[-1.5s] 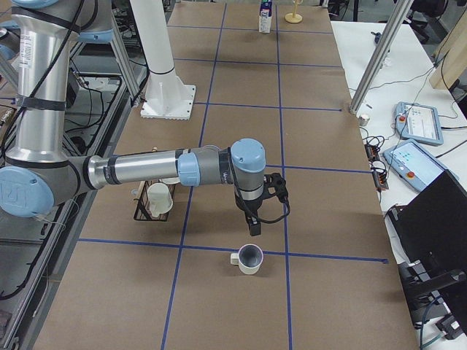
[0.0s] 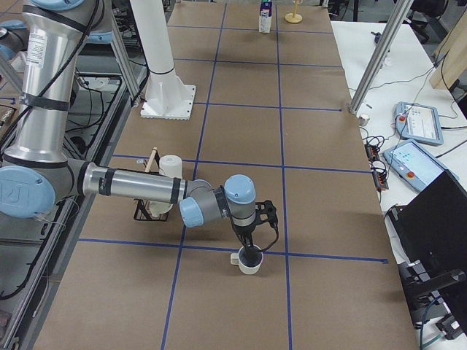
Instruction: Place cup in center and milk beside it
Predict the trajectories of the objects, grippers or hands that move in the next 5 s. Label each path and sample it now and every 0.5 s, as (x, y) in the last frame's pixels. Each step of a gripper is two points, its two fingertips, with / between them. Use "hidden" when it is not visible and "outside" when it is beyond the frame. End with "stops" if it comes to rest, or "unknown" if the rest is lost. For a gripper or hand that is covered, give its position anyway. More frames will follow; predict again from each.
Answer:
white mug with dark interior: (249, 260) (255, 246) (262, 233) (269, 212) (277, 158) (271, 116) (258, 101) (247, 93) (246, 95) stops
robot's right gripper: (243, 231)/(249, 253) (242, 247)/(245, 257) (248, 245)/(249, 246) (268, 203)/(269, 204) (280, 141)/(280, 142) (270, 105)/(270, 106) (251, 89)/(251, 90) (247, 88)/(247, 88) (246, 91)/(246, 91) (246, 92)/(246, 93) (250, 80)/(251, 87)

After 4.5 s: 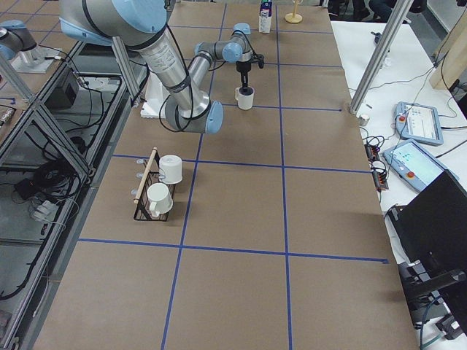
robot's left gripper: outside outside outside outside outside outside outside (273, 0)/(269, 6) (271, 8)/(268, 14) (269, 12)/(266, 17) (268, 14)/(265, 19)
robot's right gripper: (246, 92)/(246, 93) (249, 80)/(250, 87) (267, 64)/(270, 77) (293, 96)/(300, 109) (293, 151)/(302, 170) (253, 202)/(257, 226) (237, 220)/(242, 244) stops

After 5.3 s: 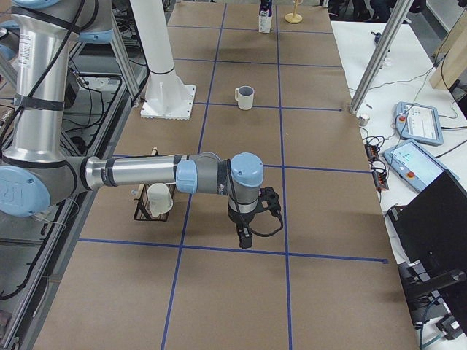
blue and white milk carton: (266, 16) (266, 19) (266, 22) (265, 27) (260, 45) (256, 57) (253, 68) (250, 77) stops
robot's left gripper: (267, 16)/(265, 19) (268, 16)/(266, 19) (270, 13)/(270, 15) (266, 24)/(266, 25) (261, 39)/(262, 41) (255, 54)/(256, 58) (252, 64)/(252, 69) (251, 69)/(251, 74) (250, 68)/(251, 75) (252, 58)/(252, 66) (264, 39)/(261, 47)

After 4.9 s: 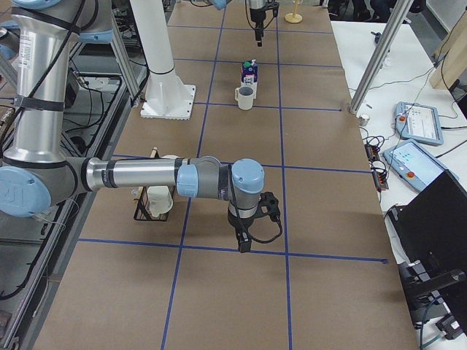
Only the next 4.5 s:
robot's left gripper: (261, 43)/(259, 51) (275, 16)/(270, 24) outside/(269, 4) (264, 2)/(260, 7) (263, 1)/(260, 6) stops

